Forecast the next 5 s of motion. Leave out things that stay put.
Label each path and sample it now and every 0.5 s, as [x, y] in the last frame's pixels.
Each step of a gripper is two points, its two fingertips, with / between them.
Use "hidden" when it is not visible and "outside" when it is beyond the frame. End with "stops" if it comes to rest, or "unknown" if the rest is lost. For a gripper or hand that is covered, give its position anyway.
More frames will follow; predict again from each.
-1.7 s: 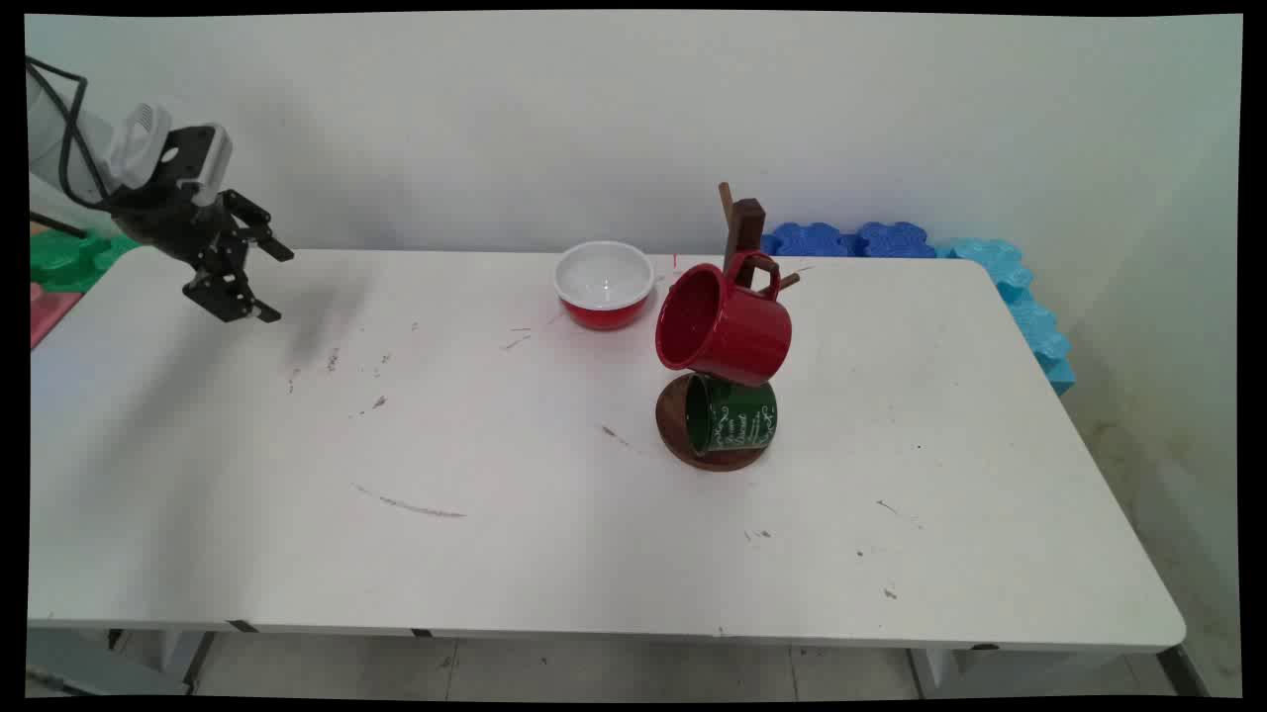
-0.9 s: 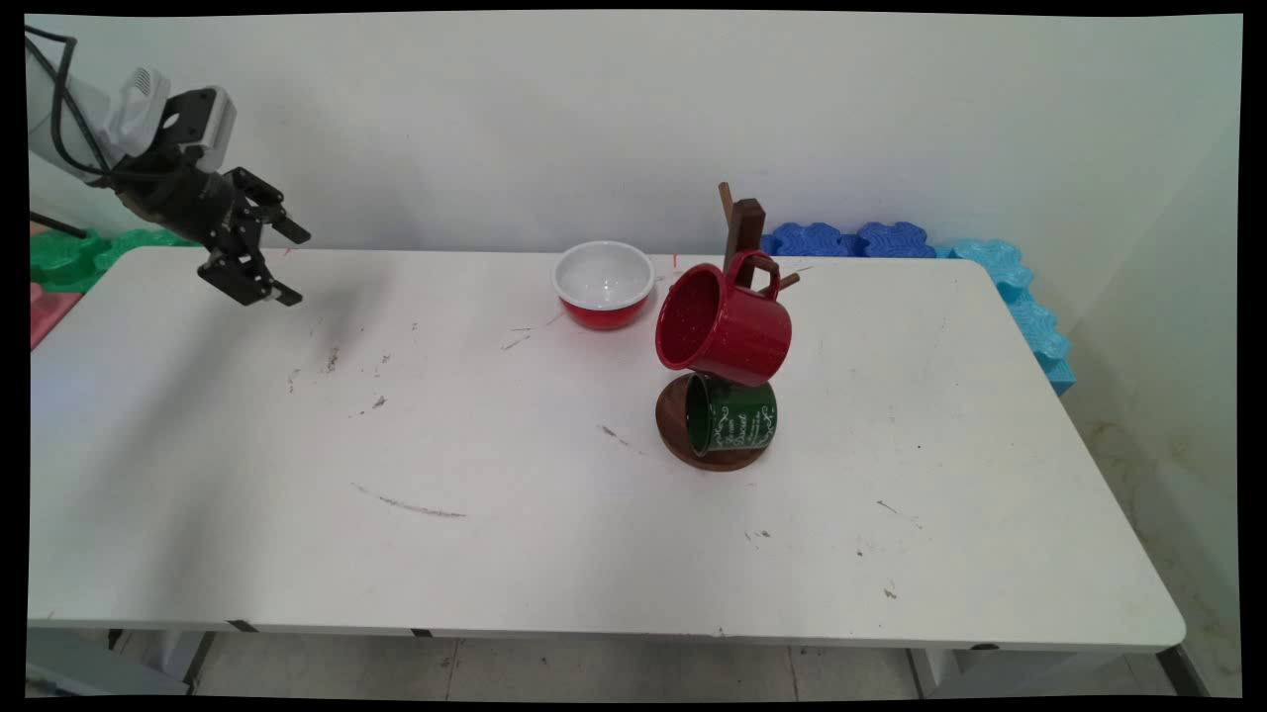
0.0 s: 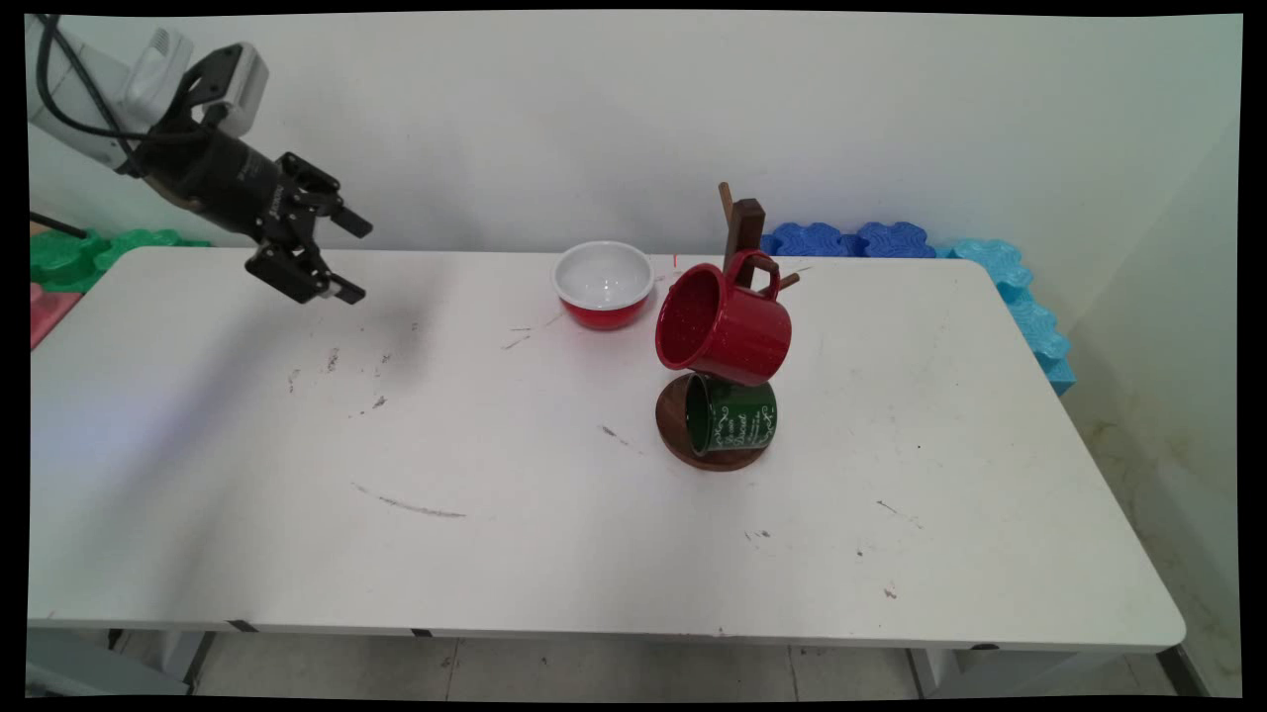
black robot gripper: [362, 297]/[370, 229] [408, 301]/[414, 233] [458, 306]/[460, 237] [513, 311]/[509, 245] [556, 318]/[544, 256] [600, 322]/[578, 267] [644, 327]/[613, 278] [686, 331]/[647, 289] [722, 333]/[676, 299] [745, 334]/[695, 303] [761, 335]/[709, 305]

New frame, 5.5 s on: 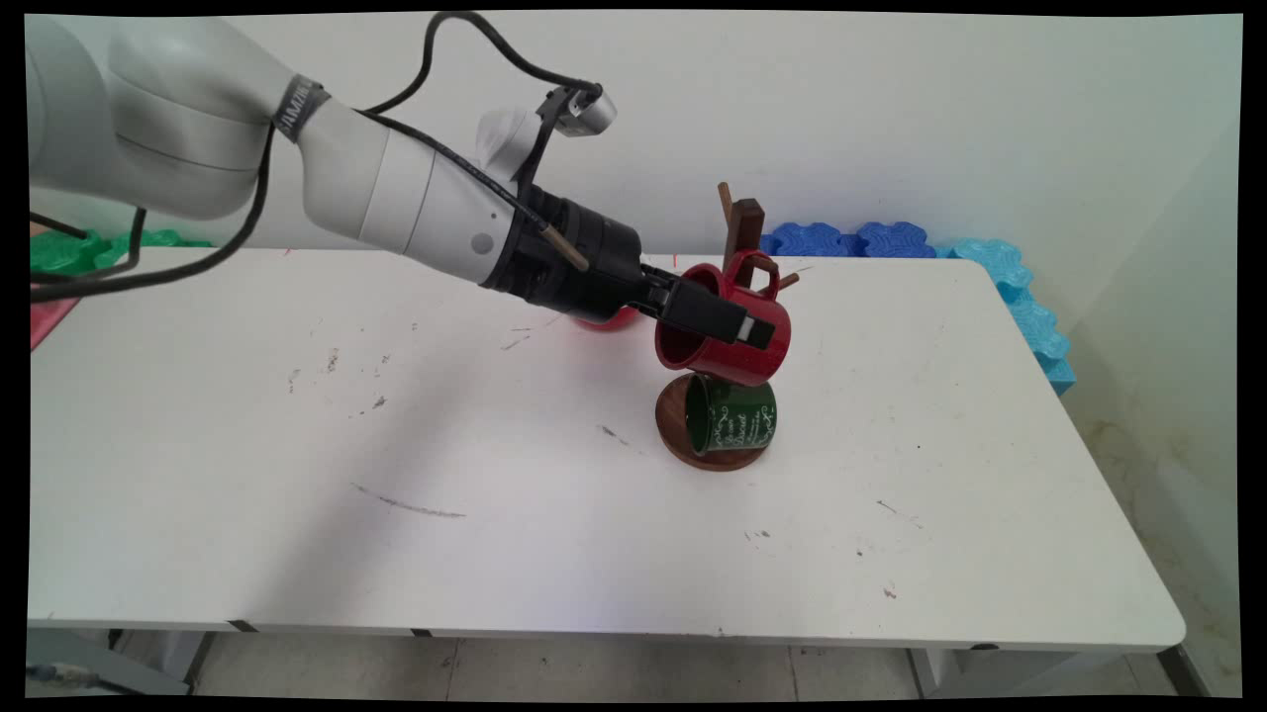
black robot gripper: [772, 338]/[719, 307] [774, 338]/[720, 307] [771, 336]/[724, 308] [755, 325]/[730, 307] [753, 317]/[729, 300] [753, 311]/[730, 294] [756, 310]/[731, 293] [762, 321]/[737, 304] [766, 331]/[742, 312] stops

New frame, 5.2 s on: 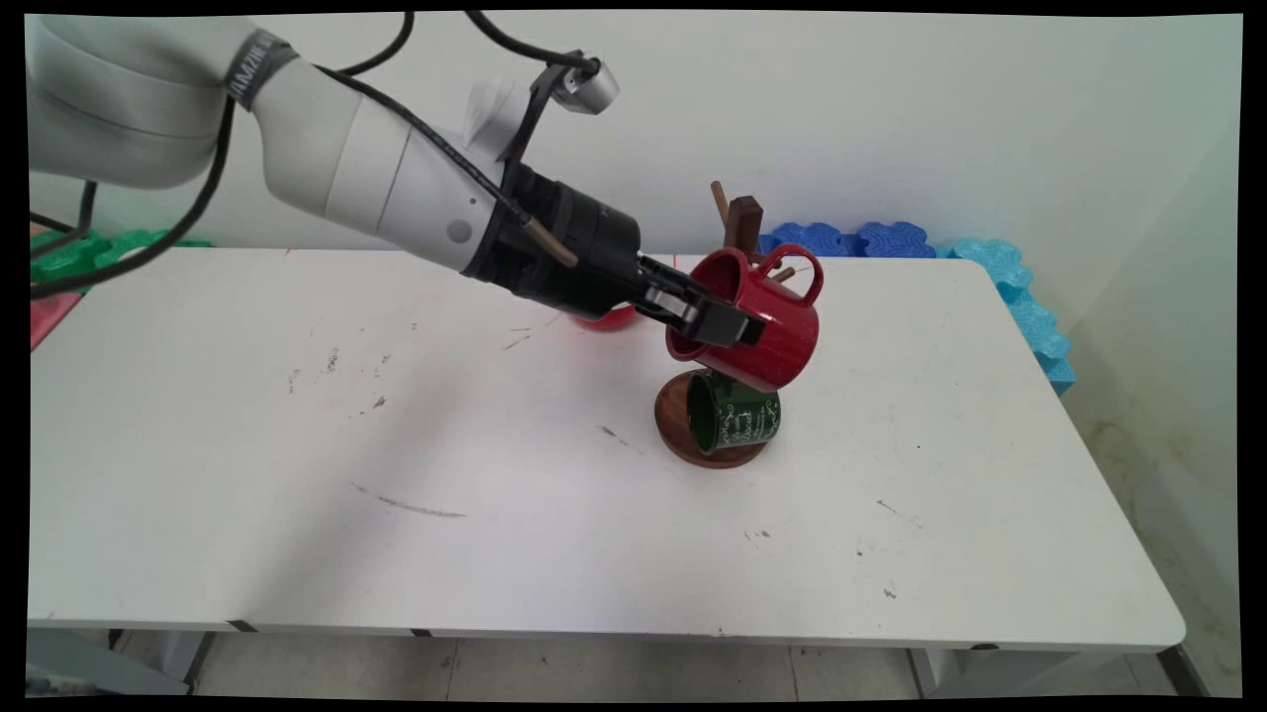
red mug: [744, 318] [717, 322] [689, 326] [641, 332] [578, 330] [535, 324] [510, 319] [507, 326] [516, 335] [526, 343] [532, 348]
black robot gripper: [762, 332]/[738, 311] [725, 339]/[710, 313] [688, 345]/[681, 316] [633, 356]/[636, 322] [568, 355]/[574, 321] [524, 349]/[531, 316] [498, 346]/[507, 311] [497, 356]/[506, 320] [506, 364]/[515, 329] [518, 372]/[525, 337] [526, 376]/[530, 342]

